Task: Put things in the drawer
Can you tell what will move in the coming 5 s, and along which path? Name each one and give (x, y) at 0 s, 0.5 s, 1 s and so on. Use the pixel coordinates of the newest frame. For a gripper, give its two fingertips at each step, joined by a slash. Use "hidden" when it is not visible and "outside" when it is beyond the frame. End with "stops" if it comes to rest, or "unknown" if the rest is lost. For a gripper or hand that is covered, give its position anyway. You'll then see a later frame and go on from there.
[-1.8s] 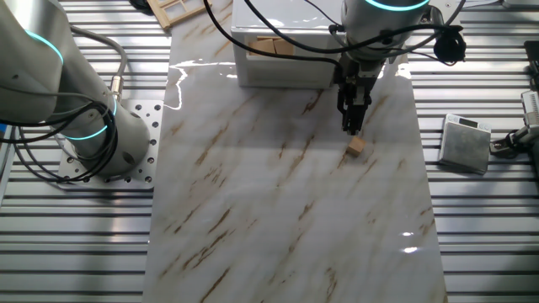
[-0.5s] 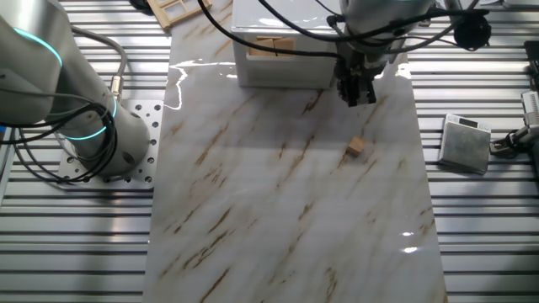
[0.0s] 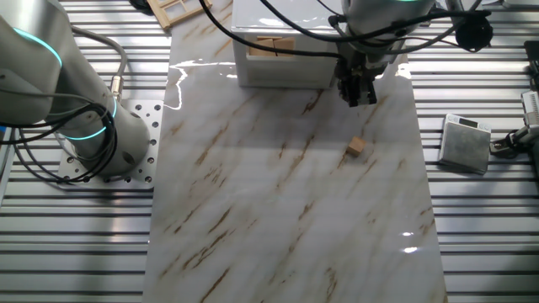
gripper: (344, 95)/(344, 95) (344, 95)/(344, 95) (343, 95)/(343, 95) (343, 95)/(343, 95) (344, 95)/(344, 95) (343, 95)/(343, 95) (343, 95)/(343, 95) (345, 97)/(345, 97) (354, 117)/(354, 117) (361, 132)/(361, 132) (368, 137)/(368, 137)

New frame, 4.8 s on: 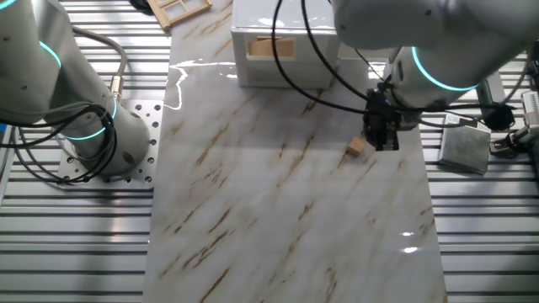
gripper: (365, 135)/(365, 135) (369, 138)/(369, 138) (368, 136)/(368, 136) (361, 134)/(361, 134) (360, 134)/(360, 134) (362, 135)/(362, 135) (363, 135)/(363, 135) (363, 134)/(363, 134) (363, 134)/(363, 134) (363, 135)/(363, 135) (360, 137)/(372, 146)

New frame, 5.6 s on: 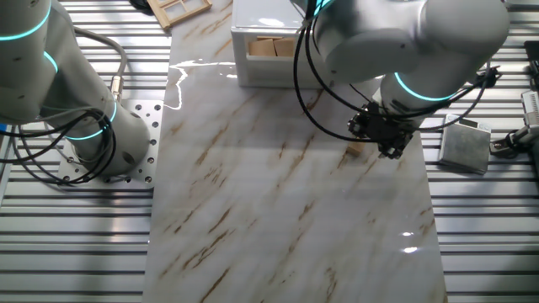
small wooden block: (356, 146) (356, 146) (356, 146) (356, 146) (357, 145) (357, 142) (356, 138) (361, 136) stops
gripper: (356, 139)/(378, 154) (351, 137)/(372, 152) (348, 137)/(369, 152) (350, 138)/(369, 151) (353, 141)/(364, 149) (354, 138)/(364, 145) (354, 133)/(363, 141) (359, 132)/(369, 140) stops

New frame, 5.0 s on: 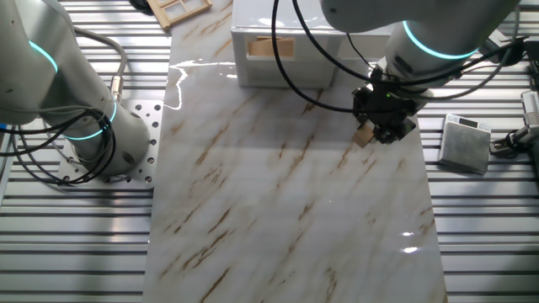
small wooden block: (364, 135) (364, 129) (362, 104) (358, 76) (359, 64) (361, 52) (363, 39) (367, 27) (370, 14) (372, 8) (372, 5)
gripper: (362, 129)/(371, 138) (362, 128)/(371, 138) (357, 91)/(366, 101) (356, 74)/(364, 85) (356, 74)/(365, 85) (357, 62)/(365, 73) (367, 21)/(374, 32) (372, 5)/(378, 15) (371, 3)/(377, 13) (369, 3)/(377, 13) outside/(378, 8)

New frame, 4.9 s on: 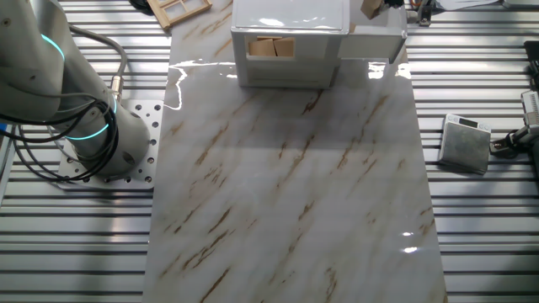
small wooden block: (372, 6) (371, 2) (368, 7) (365, 15) (365, 17) (365, 19) (365, 20) (365, 21) (365, 22) (365, 27) (365, 28)
gripper: (370, 0)/(378, 10) outside/(376, 3) outside/(376, 9) (364, 10)/(371, 19) (364, 13)/(371, 22) (364, 16)/(371, 25) stops

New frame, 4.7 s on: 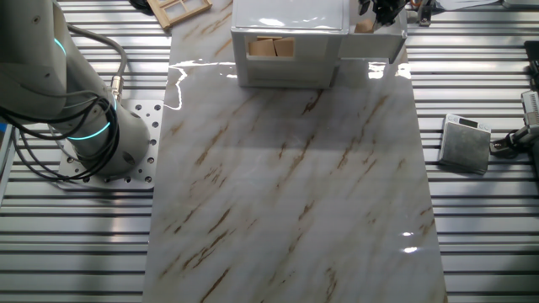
gripper: (363, 18)/(372, 27) (363, 18)/(372, 27) (363, 18)/(372, 27) (363, 18)/(372, 27) (363, 18)/(372, 27) (363, 4)/(369, 11) (364, 5)/(369, 11) (363, 2)/(368, 8) (362, 6)/(368, 12) (362, 11)/(363, 13) (363, 12)/(363, 12)

